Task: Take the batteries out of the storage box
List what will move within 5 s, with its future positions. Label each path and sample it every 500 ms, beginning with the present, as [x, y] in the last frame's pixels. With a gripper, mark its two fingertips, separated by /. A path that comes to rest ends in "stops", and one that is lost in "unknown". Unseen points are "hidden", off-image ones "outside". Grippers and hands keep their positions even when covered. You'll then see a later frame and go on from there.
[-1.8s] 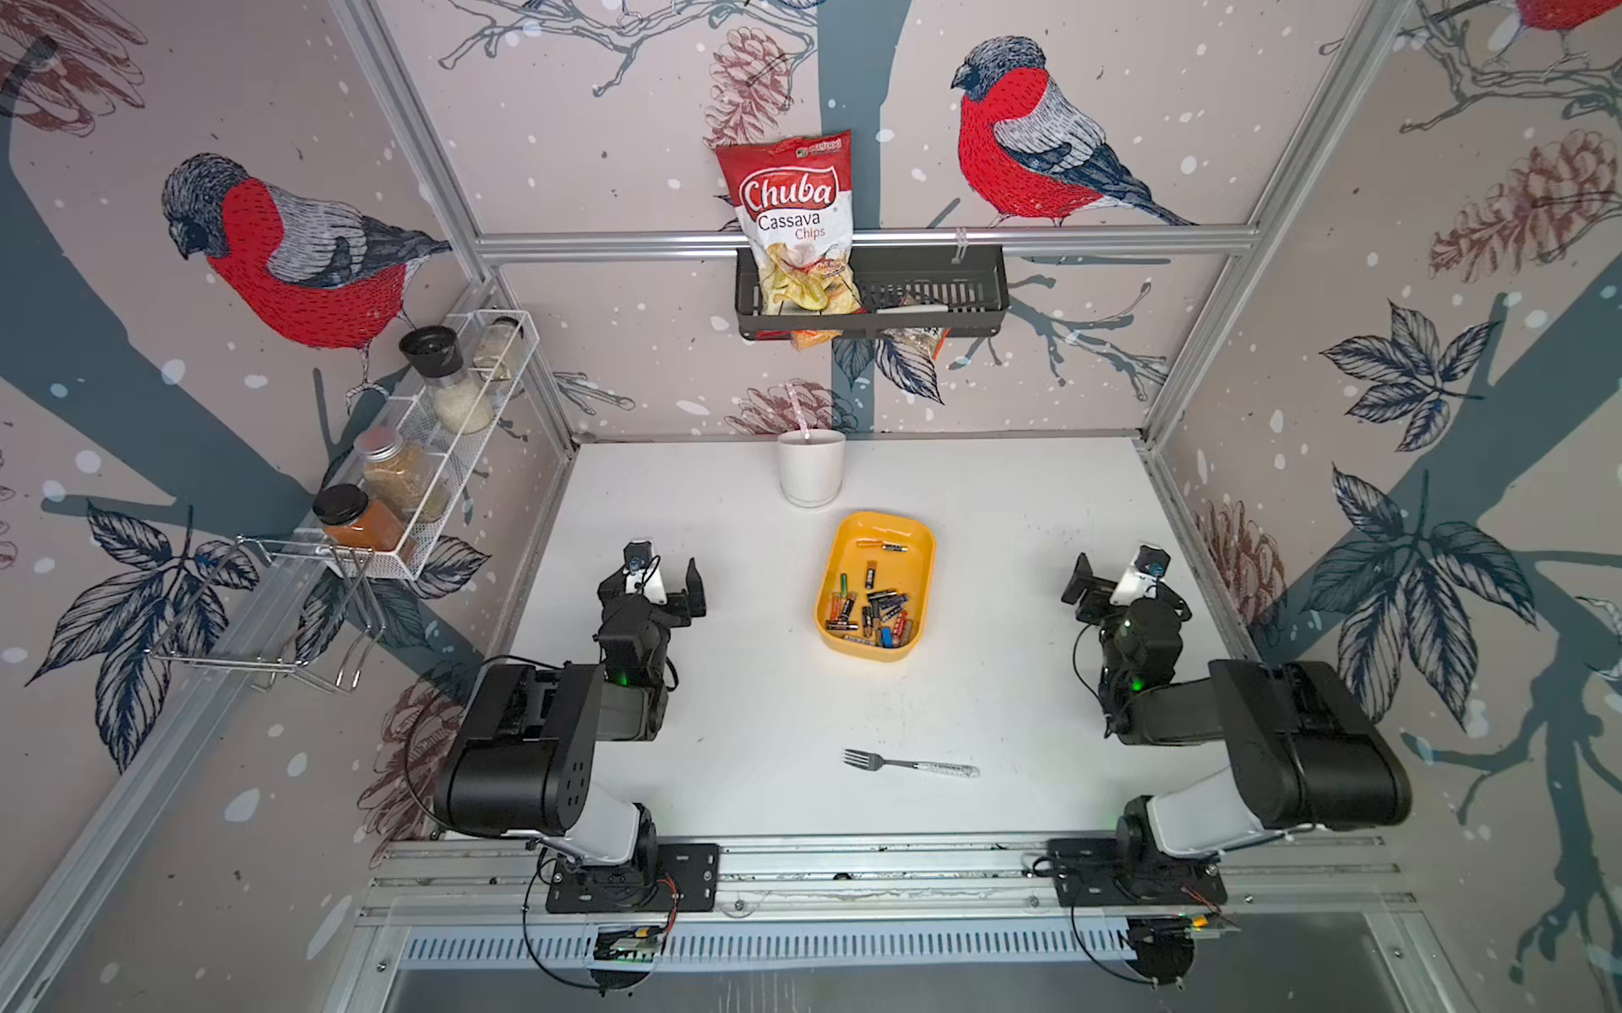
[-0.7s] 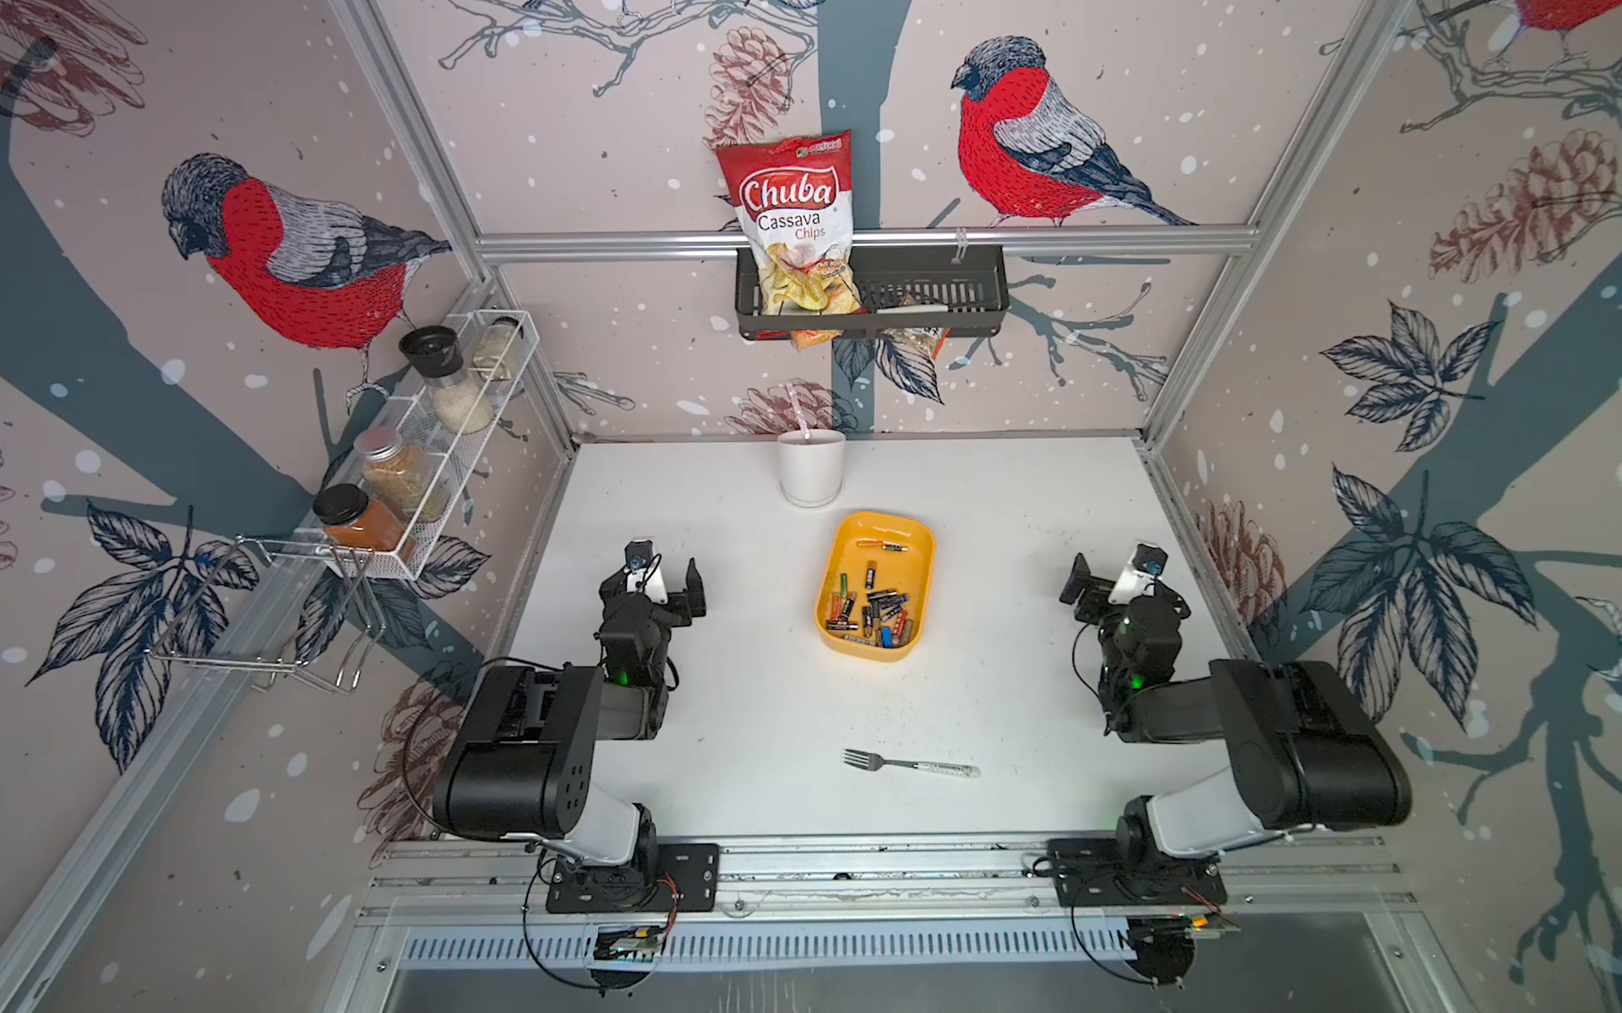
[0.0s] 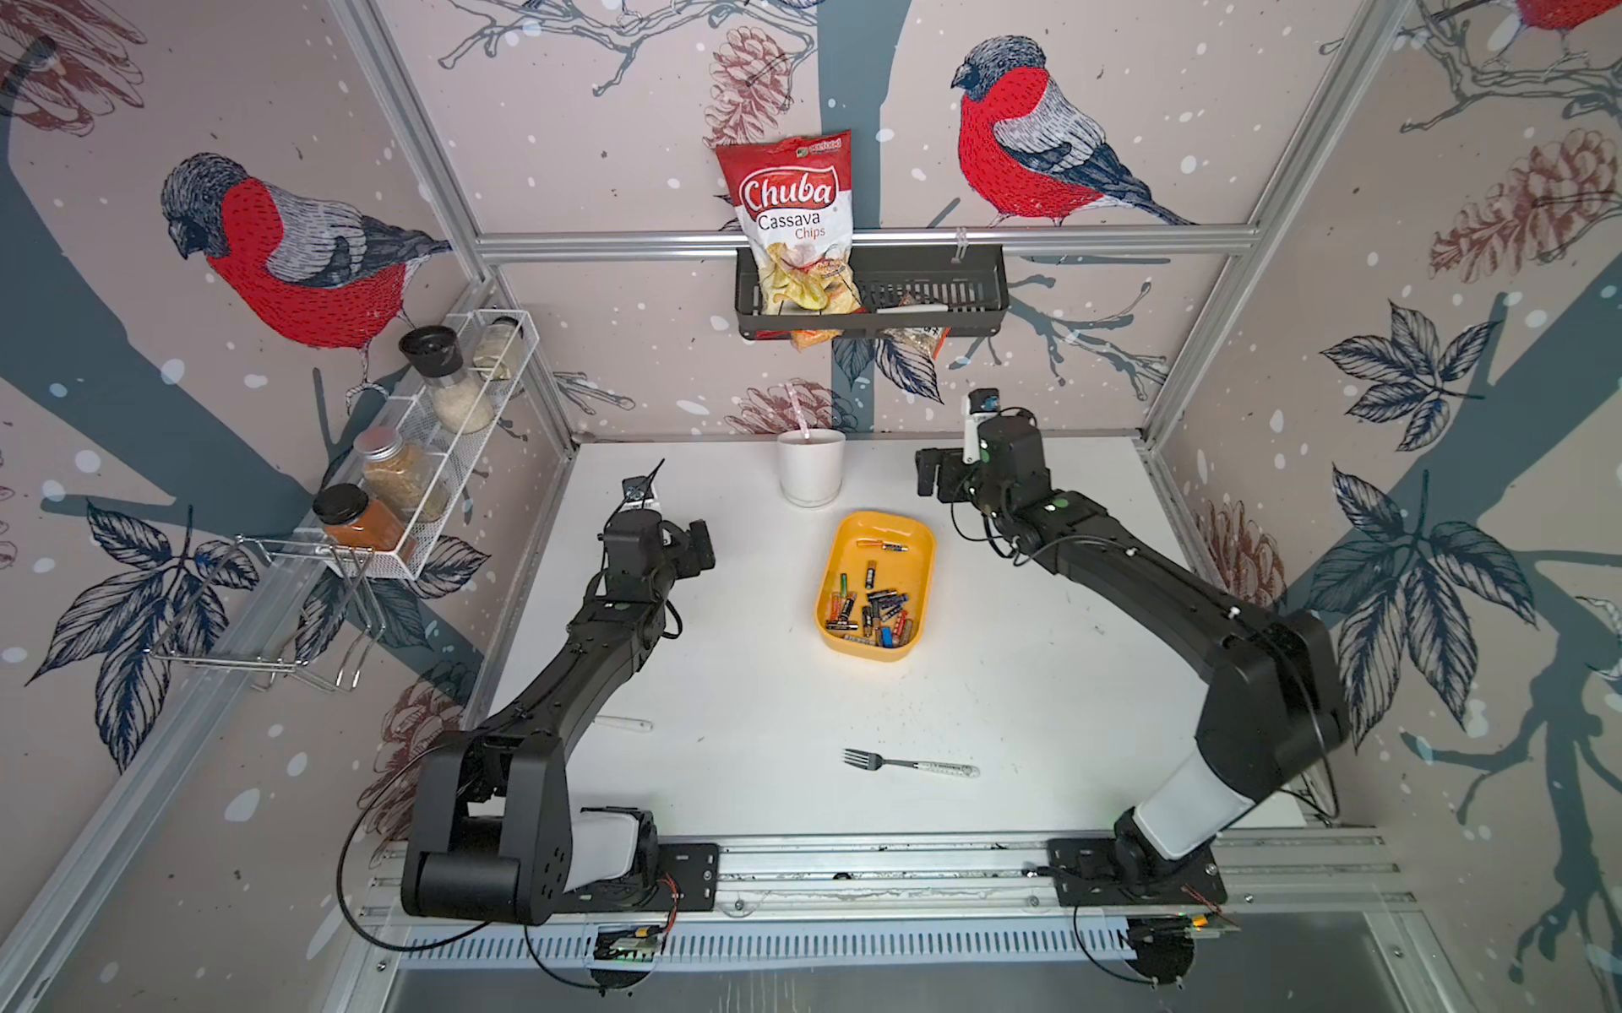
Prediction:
black and copper battery: [869, 575] [869, 575] [869, 575] [869, 575] [869, 575] [869, 575] [893, 576] [937, 579] [961, 586] [956, 603] [951, 605]
robot's left gripper: [642, 535]/[700, 524] [656, 555]/[712, 538] [681, 563]/[729, 549] [691, 564]/[736, 551] [701, 564]/[740, 553] [708, 560]/[743, 551] [724, 557]/[760, 550] [752, 555]/[789, 550] [769, 553]/[806, 550] stops
robot's right gripper: [917, 455]/[977, 453] [846, 528]/[898, 527] [856, 554]/[884, 554] [859, 565]/[881, 564] [864, 573]/[877, 573] [867, 573]/[875, 573] [869, 555]/[878, 555] [923, 536]/[932, 537] [955, 590]/[964, 591] [949, 605]/[958, 605] [944, 605]/[956, 605]

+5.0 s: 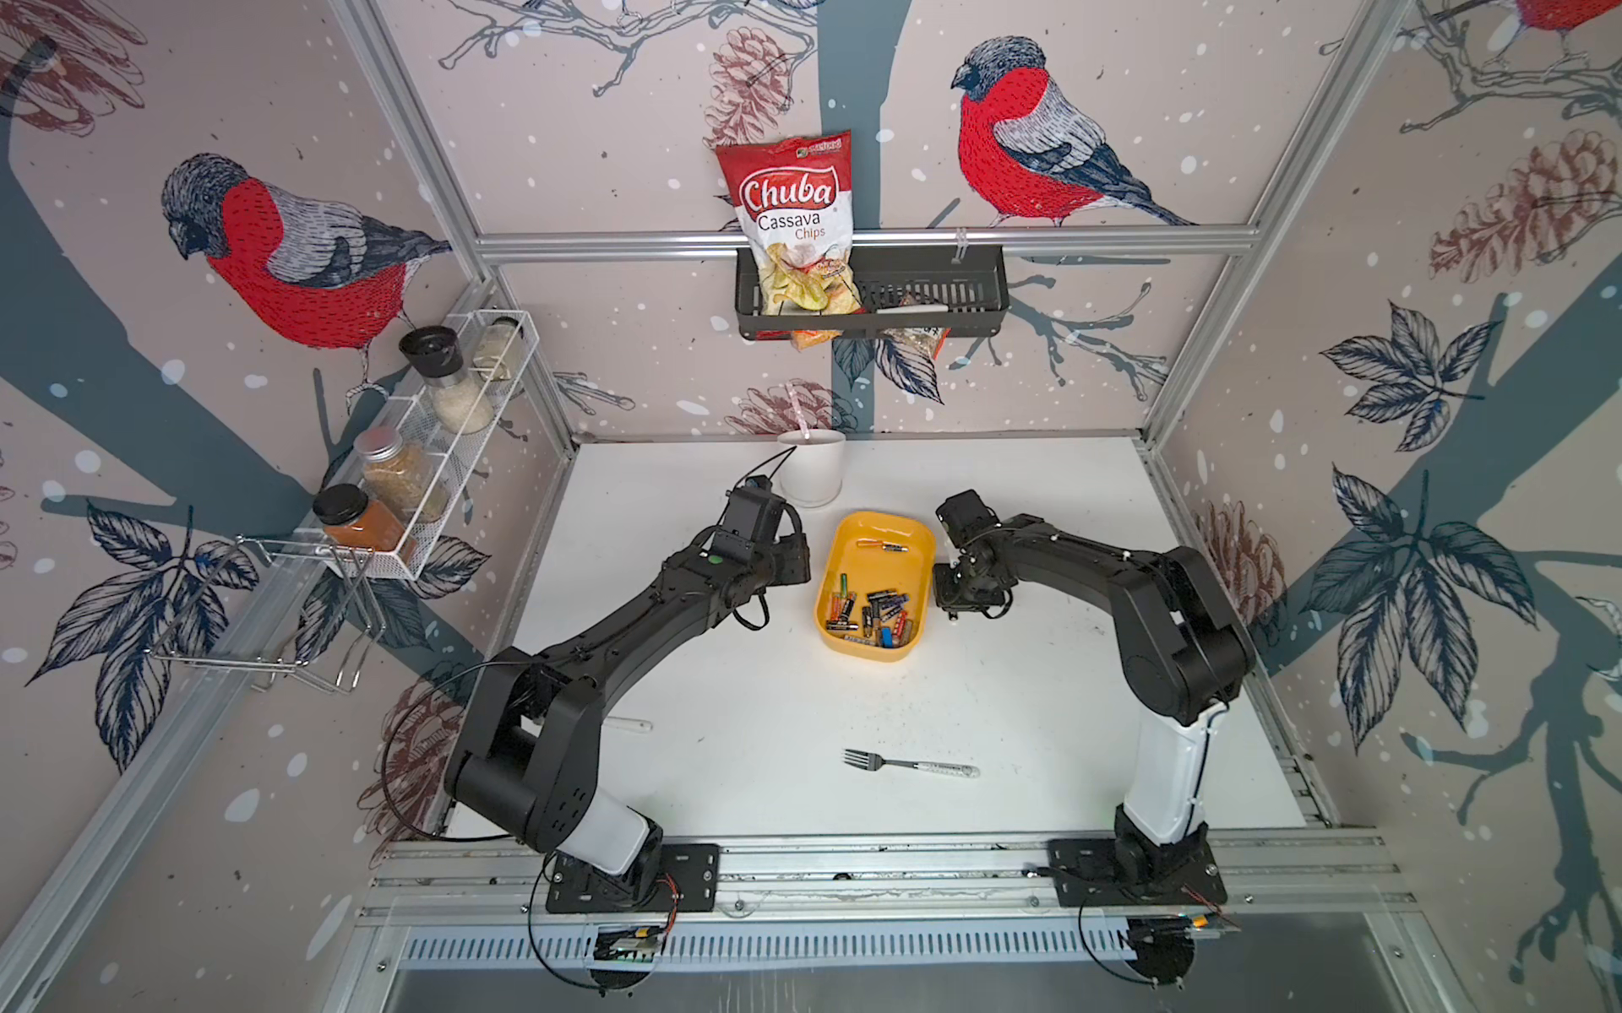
robot's left gripper: [770, 556]/[807, 552] [773, 555]/[811, 552] [807, 552]/[845, 556] [848, 565]/[882, 575] [868, 581]/[894, 591] [873, 589]/[889, 595] [873, 591]/[884, 595] [875, 585]/[885, 588] [861, 556]/[870, 558] [798, 559]/[807, 560] [771, 609]/[781, 609]
robot's right gripper: [944, 605]/[956, 605] [942, 603]/[959, 603] [942, 583]/[961, 583] [975, 550]/[994, 551] [986, 552]/[1004, 554] [988, 553]/[1007, 555] [987, 555]/[1006, 557] [978, 553]/[998, 555] [967, 547]/[986, 548] [953, 546]/[972, 547] [950, 549]/[970, 549]

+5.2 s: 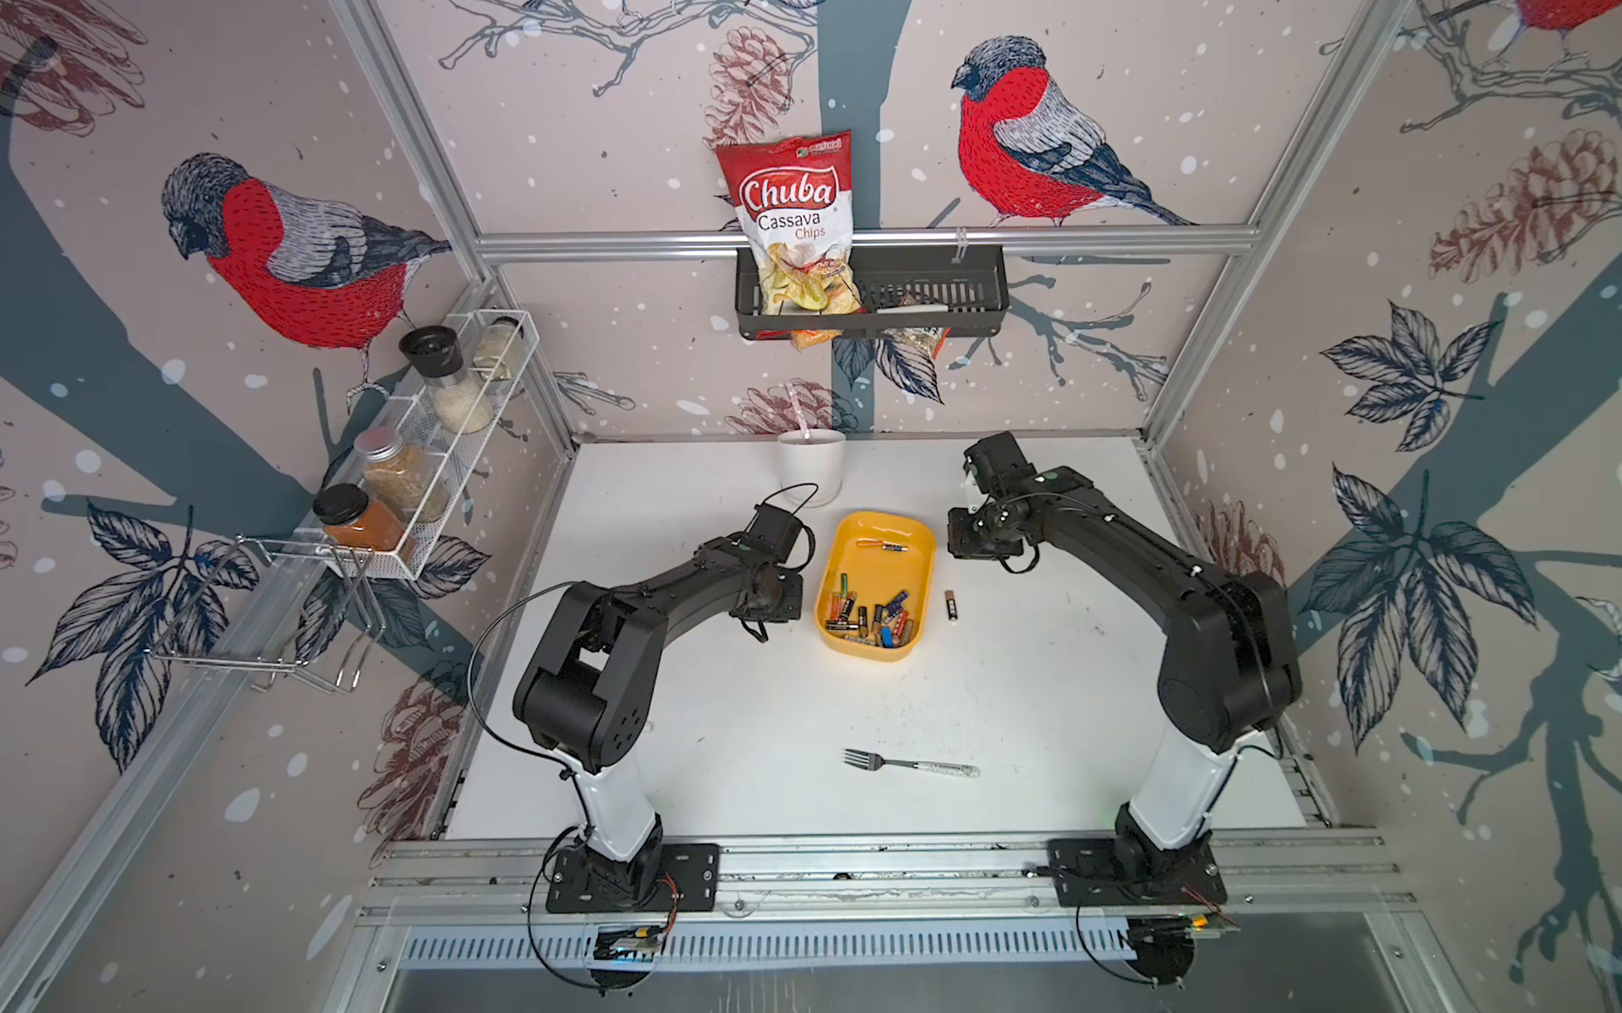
robot's left gripper: [773, 609]/[783, 609] [775, 613]/[784, 614] [775, 612]/[787, 612] [773, 610]/[791, 611] [771, 593]/[793, 593] [766, 577]/[788, 577] stops
robot's right gripper: [949, 547]/[968, 548] [949, 549]/[969, 549] [950, 550]/[970, 551] [947, 551]/[968, 551] [917, 553]/[938, 552] [876, 598]/[897, 595] [866, 616]/[887, 612] [869, 618]/[886, 615] [873, 614]/[885, 612] [874, 603]/[885, 601] [875, 601]/[887, 599]

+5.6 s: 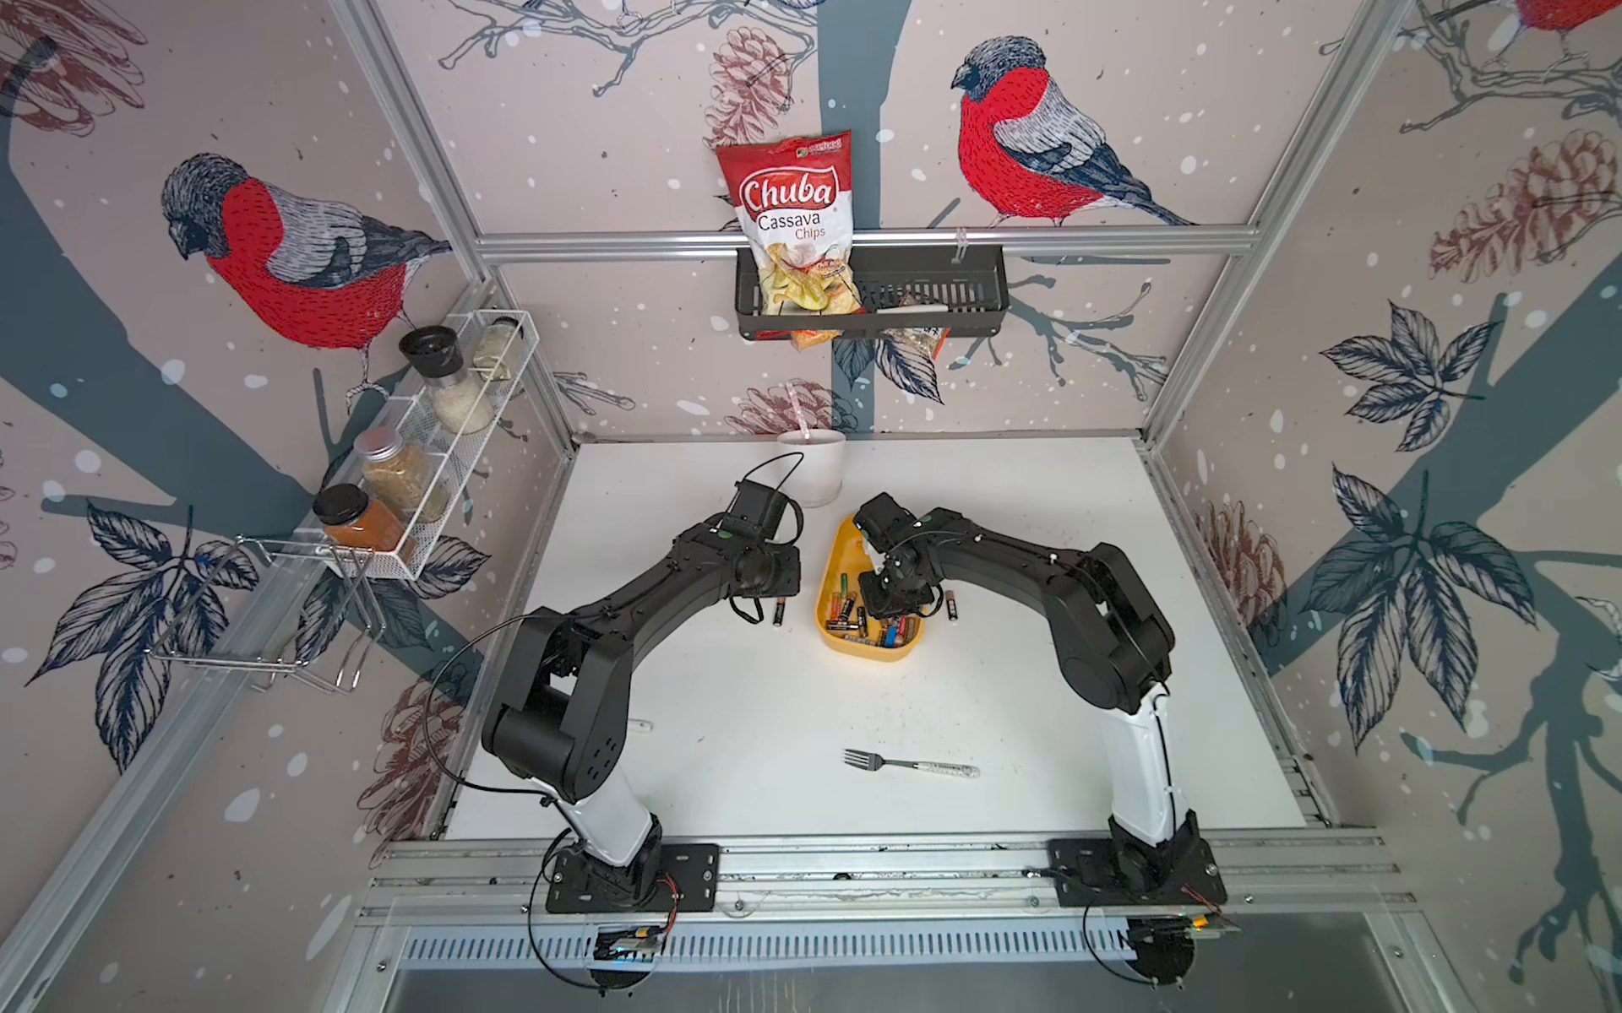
robot's left gripper: [772, 580]/[794, 578] [773, 579]/[795, 578] [774, 579]/[796, 578] [775, 576]/[797, 575] [775, 576]/[798, 575] [775, 576]/[798, 575] [775, 576]/[798, 575] [775, 576]/[798, 575] [776, 572]/[798, 571] [792, 548]/[814, 548] [831, 564]/[853, 567]
robot's right gripper: [875, 613]/[885, 611] [874, 608]/[883, 606] [886, 570]/[895, 569] [953, 567]/[962, 567] [970, 594]/[979, 594] [966, 603]/[975, 602] [965, 604]/[974, 604] [963, 605]/[976, 604] [962, 601]/[978, 600] [962, 582]/[979, 581] [970, 576]/[988, 576]

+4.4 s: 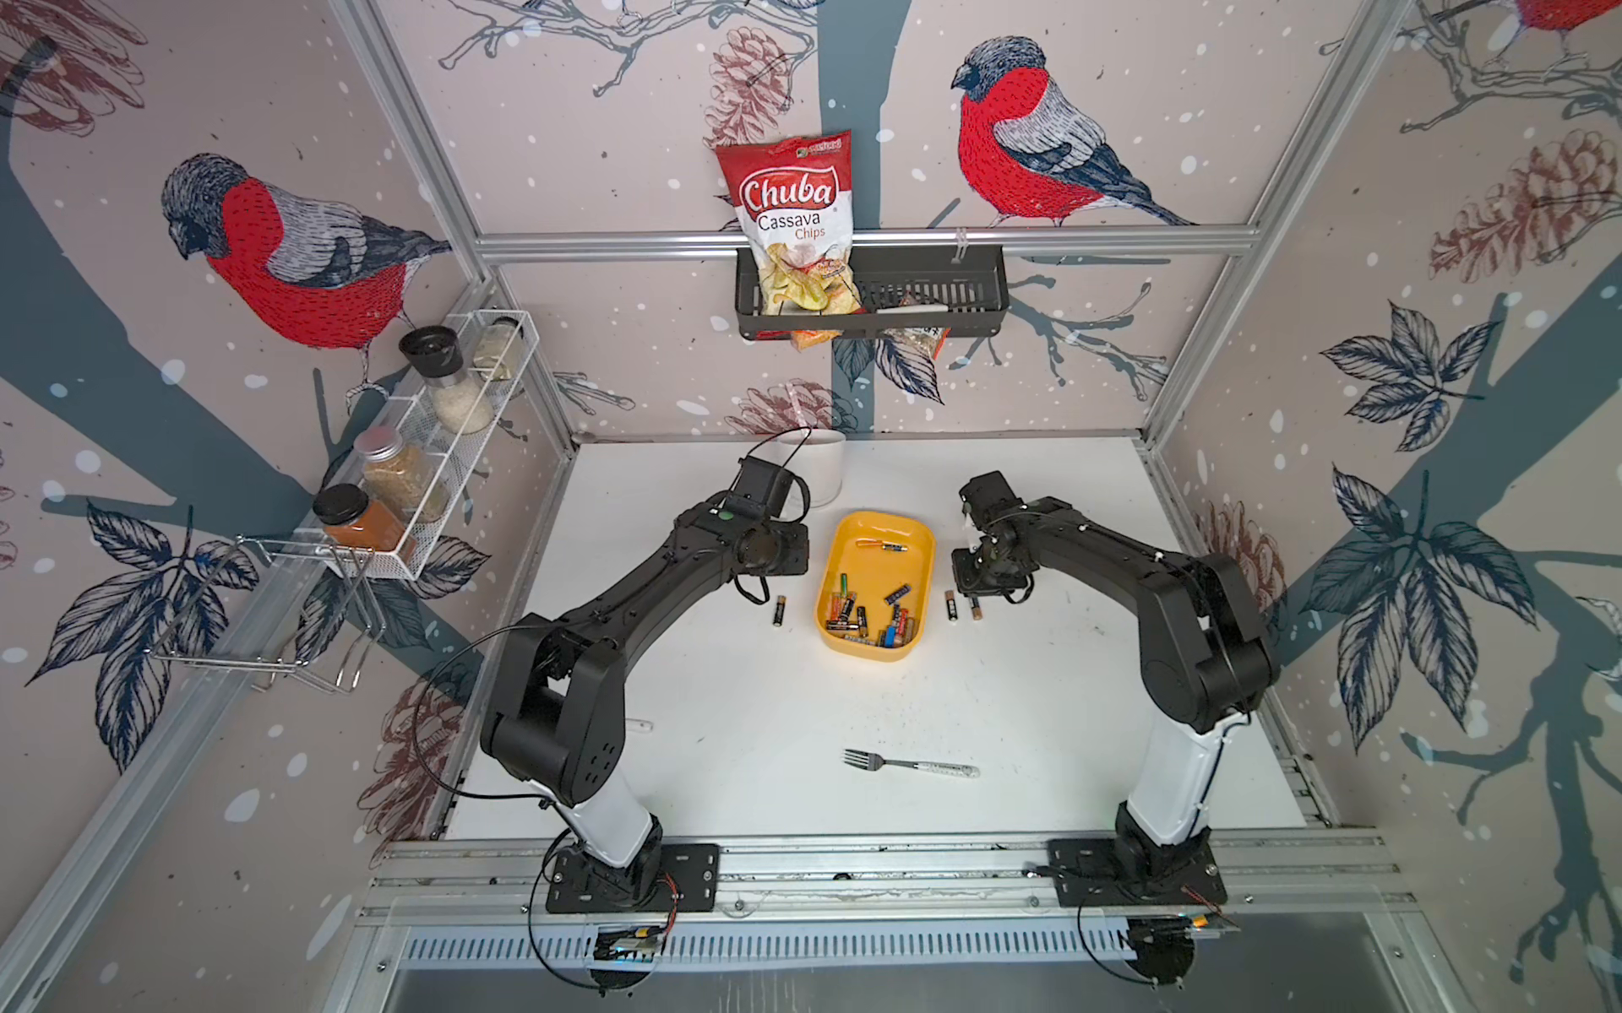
robot's left gripper: [783, 556]/[806, 555] [826, 559]/[848, 562] [841, 588]/[861, 591] [843, 602]/[856, 604] [842, 609]/[853, 611] [844, 609]/[853, 611] [851, 596]/[860, 598] [835, 567]/[845, 568] [775, 568]/[785, 568] [751, 609]/[760, 609] [753, 619]/[762, 619]
robot's right gripper: [962, 588]/[979, 587] [968, 572]/[986, 571] [974, 578]/[991, 578] [976, 574]/[993, 574] [976, 574]/[994, 574] [978, 574]/[996, 574] [968, 565]/[985, 564] [959, 556]/[976, 556] stops

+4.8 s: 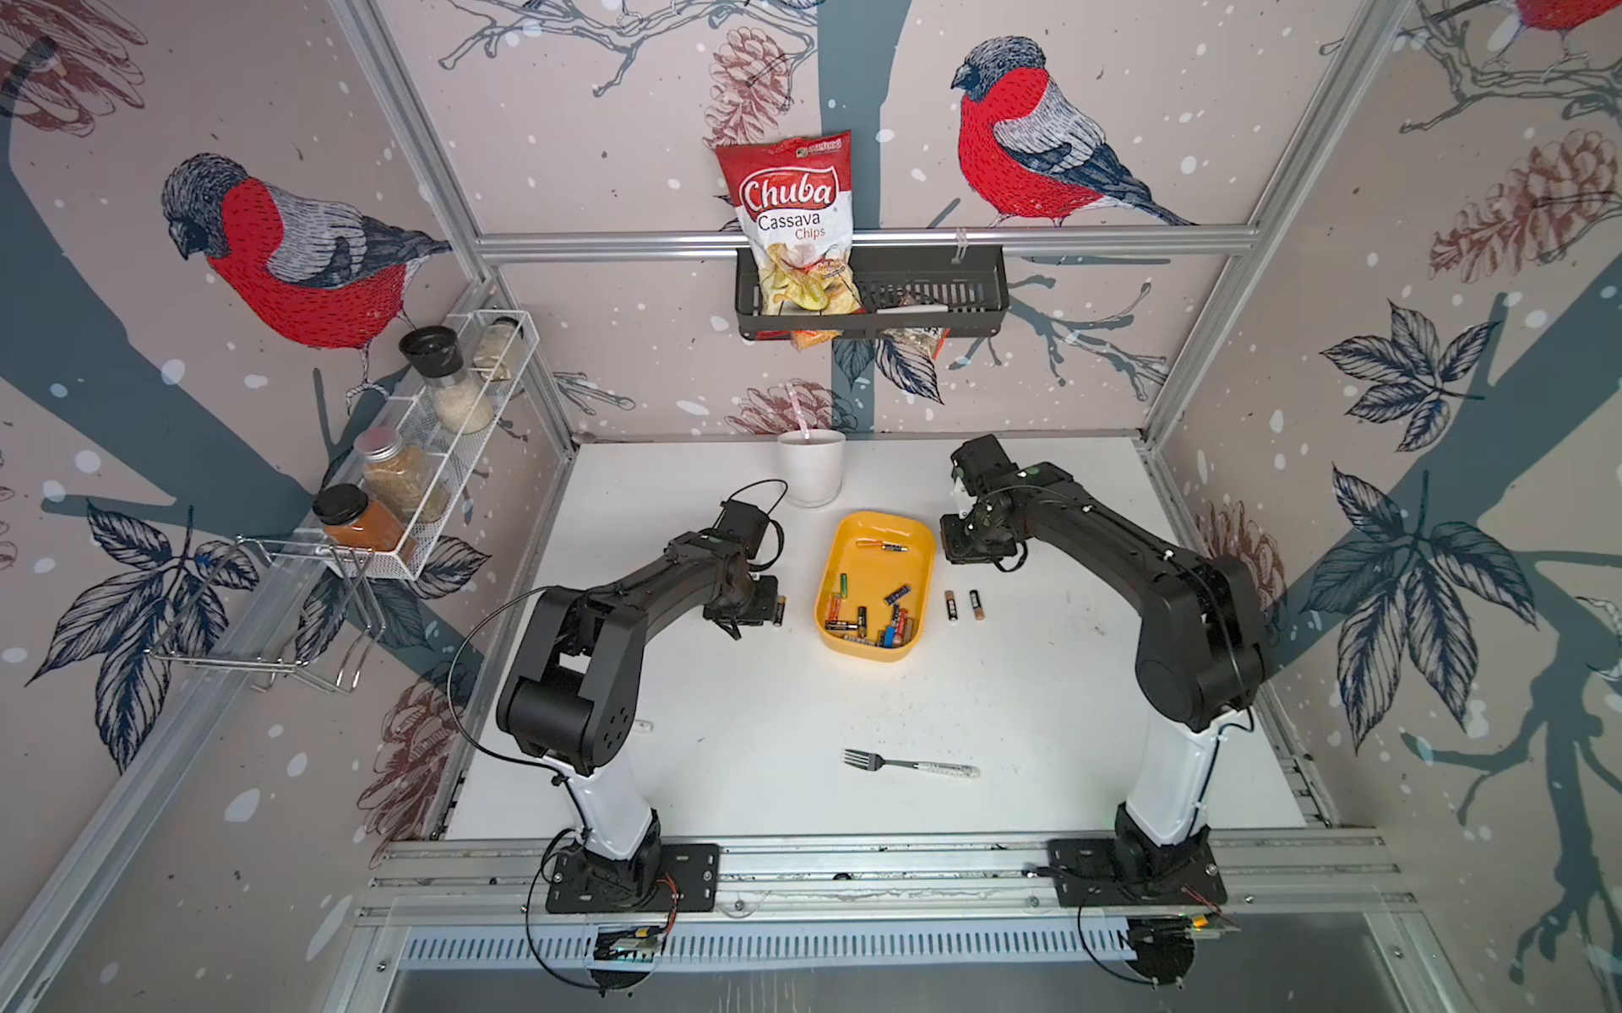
robot's right gripper: [947, 555]/[964, 555] [947, 556]/[964, 555] [948, 556]/[964, 555] [948, 556]/[965, 555] [948, 557]/[965, 557] [948, 558]/[965, 557] [948, 558]/[966, 557] [910, 546]/[927, 544] [886, 575]/[904, 573] [883, 587]/[905, 583] [882, 595]/[907, 590]

